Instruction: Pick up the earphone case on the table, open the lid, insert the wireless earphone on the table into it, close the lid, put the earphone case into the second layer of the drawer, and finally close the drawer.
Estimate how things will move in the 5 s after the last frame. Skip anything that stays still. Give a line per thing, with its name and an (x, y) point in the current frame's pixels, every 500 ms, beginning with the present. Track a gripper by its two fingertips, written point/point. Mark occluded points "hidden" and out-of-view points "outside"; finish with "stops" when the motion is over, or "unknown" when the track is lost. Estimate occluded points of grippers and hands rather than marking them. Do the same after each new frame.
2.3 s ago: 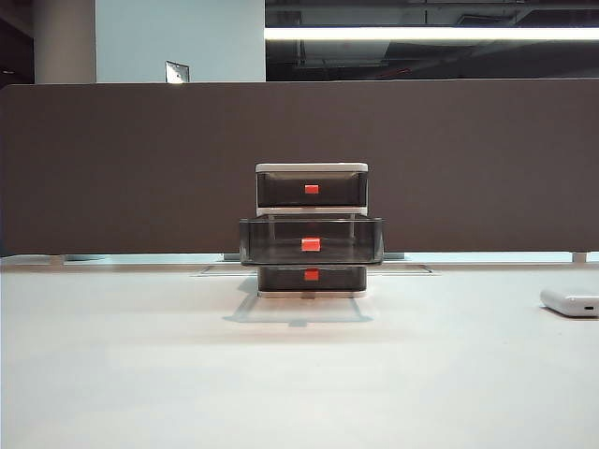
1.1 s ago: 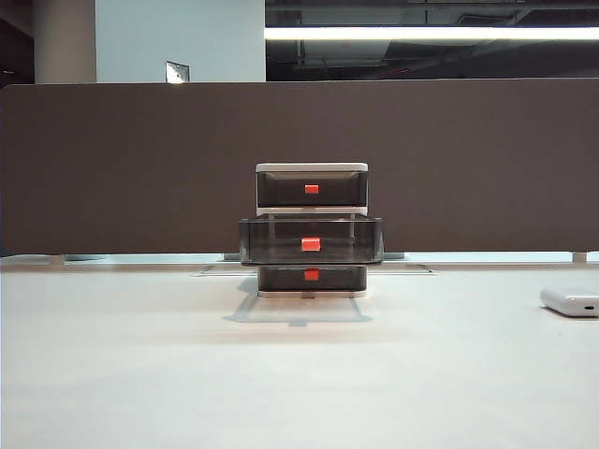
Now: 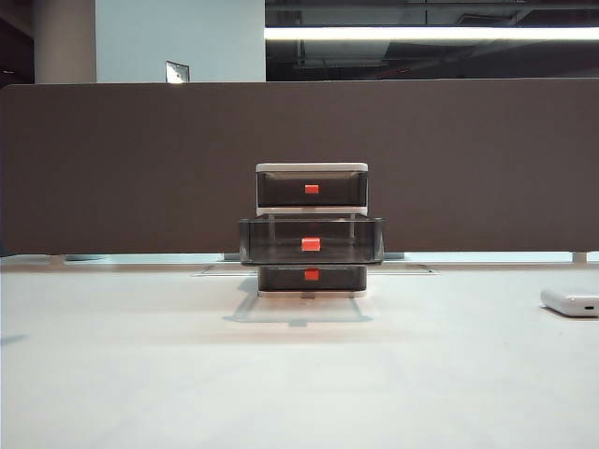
robot's left gripper: outside (159, 30)/(160, 30) (152, 43)/(152, 43) (157, 28)/(157, 28) stops
robot's right gripper: outside outside outside outside (577, 214)/outside (553, 244)/outside (540, 270)/outside (533, 284)/outside (533, 301)/outside (532, 302)/outside (540, 304)/(593, 307)

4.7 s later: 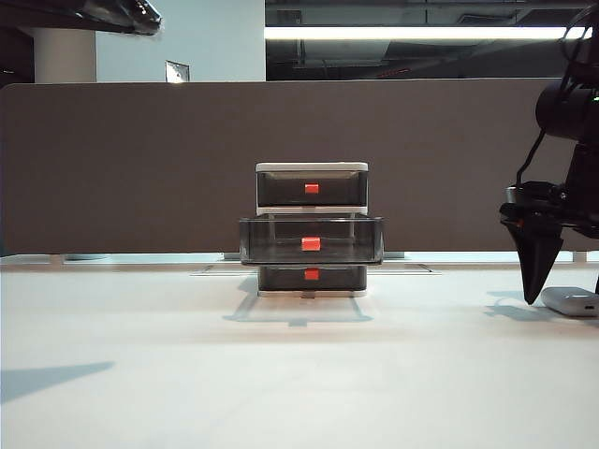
white earphone case: (573, 302) (568, 301) (566, 299) (565, 259) (555, 157) (532, 85) (502, 69) (464, 110) (415, 112) (364, 136) (320, 158)
robot's left gripper: (157, 26)/(158, 25) (157, 26)/(158, 25) (157, 26)/(158, 25) (157, 26)/(158, 25) (159, 30)/(160, 30) (161, 78)/(162, 78) (166, 88)/(166, 87) (214, 139)/(215, 139) (293, 165)/(294, 164) (291, 174)/(318, 151) (274, 186)/(340, 130)
robot's right gripper: (532, 302)/outside (541, 304)/(592, 307) (546, 303)/(584, 305) (547, 273)/(586, 276) (535, 165)/(573, 172) (509, 54)/(547, 68) (492, 69)/(532, 90) (441, 93)/(480, 124) (389, 91)/(430, 126) (347, 114)/(388, 149) (296, 129)/(336, 170)

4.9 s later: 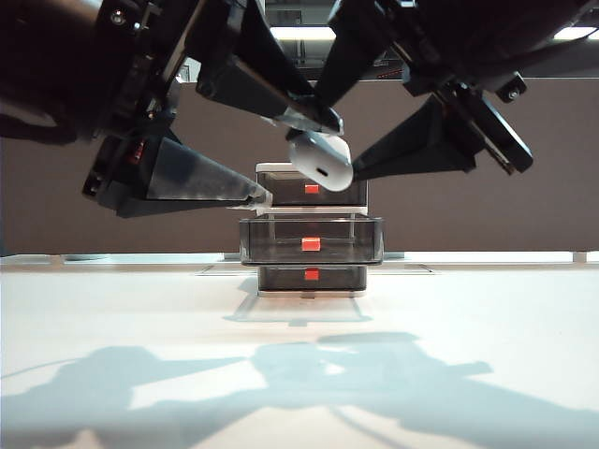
white earphone case: (321, 160) (312, 150) (290, 139) (291, 139) (293, 139) (294, 138) (295, 138) (294, 137) (295, 123) (295, 117) (299, 120)
robot's left gripper: (273, 188)/(341, 131) (280, 173)/(342, 117) (288, 172)/(337, 129) (287, 171)/(338, 128) (290, 171)/(335, 132) (306, 158)/(321, 144) (307, 158)/(320, 146) (305, 158)/(319, 146) (307, 144)/(320, 132) stops
robot's right gripper: (299, 135)/(340, 174) (289, 125)/(329, 170) (267, 106)/(310, 152) (268, 108)/(312, 154) (269, 114)/(314, 159) (268, 115)/(313, 160) (267, 115)/(313, 160) (252, 103)/(320, 172) (247, 54)/(329, 147) (300, 60)/(379, 136) (369, 83)/(371, 85)

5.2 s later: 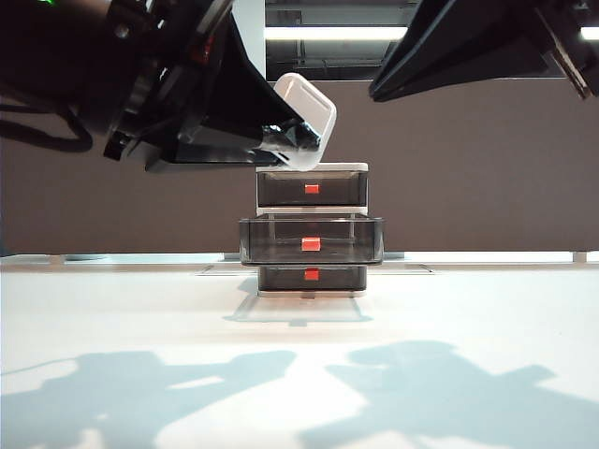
white earphone case: (301, 122) (303, 124) (301, 136) (300, 136) (299, 136) (297, 141) (294, 143) (291, 144) (297, 143) (297, 143) (300, 133)
robot's left gripper: (304, 149)/(318, 142) (304, 150)/(318, 146) (302, 162)/(315, 163) (302, 162)/(314, 163) (302, 162)/(313, 165) (300, 167)/(311, 170) (296, 168)/(308, 171) (294, 168)/(305, 172) (300, 169)/(311, 173) (300, 170)/(311, 173) (302, 158)/(315, 156)
robot's right gripper: (375, 87)/(376, 89) (331, 117)/(332, 118) (324, 114)/(325, 116) (324, 119)/(325, 120) (316, 141)/(318, 142) (318, 142)/(320, 143) (316, 133)/(317, 134) (316, 126)/(318, 128) (314, 107)/(315, 108) (318, 102)/(319, 103) (402, 117)/(403, 118)

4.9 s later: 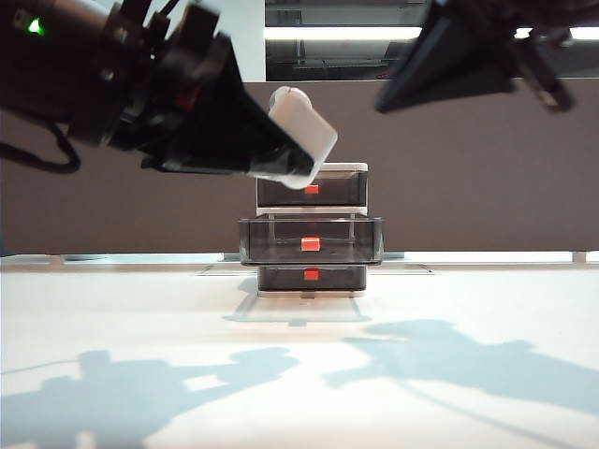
white earphone case: (299, 138) (300, 117) (300, 122) (300, 129) stops
robot's left gripper: (301, 165)/(313, 165) (305, 142)/(318, 137) (304, 145)/(318, 140) (303, 154)/(316, 149) stops
robot's right gripper: (368, 102)/(369, 103) (532, 155)/(533, 155) outside (596, 234)/outside outside outside outside outside outside outside outside

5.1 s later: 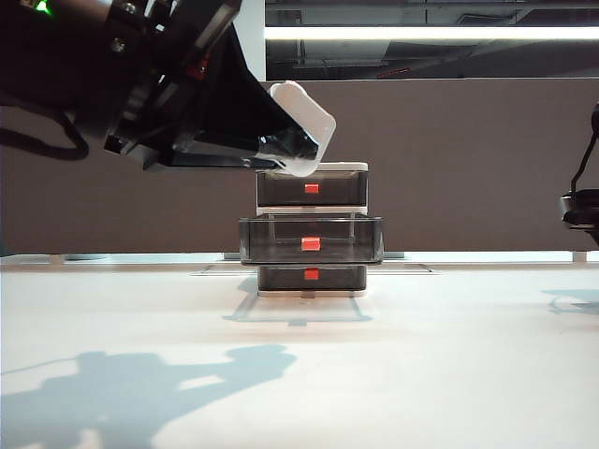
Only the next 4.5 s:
white earphone case: (299, 129) (299, 129) (299, 129) (299, 129) (299, 129) (299, 129) (299, 129) (300, 127) (303, 134) (309, 157)
white wireless earphone: hidden hidden hidden hidden hidden hidden (524, 148) (455, 107) (387, 70) (339, 65)
robot's left gripper: (303, 154)/(316, 149) (303, 154)/(316, 149) (303, 154)/(316, 149) (303, 154)/(316, 149) (303, 154)/(316, 149) (303, 154)/(316, 149) (303, 154)/(316, 149) (303, 154)/(316, 149) (305, 140)/(318, 135) (316, 173)/(329, 170)
robot's right gripper: outside outside outside outside outside (597, 241)/outside (547, 164)/(551, 165) (455, 109)/(459, 111) (385, 69)/(389, 73) (334, 52)/(339, 57)

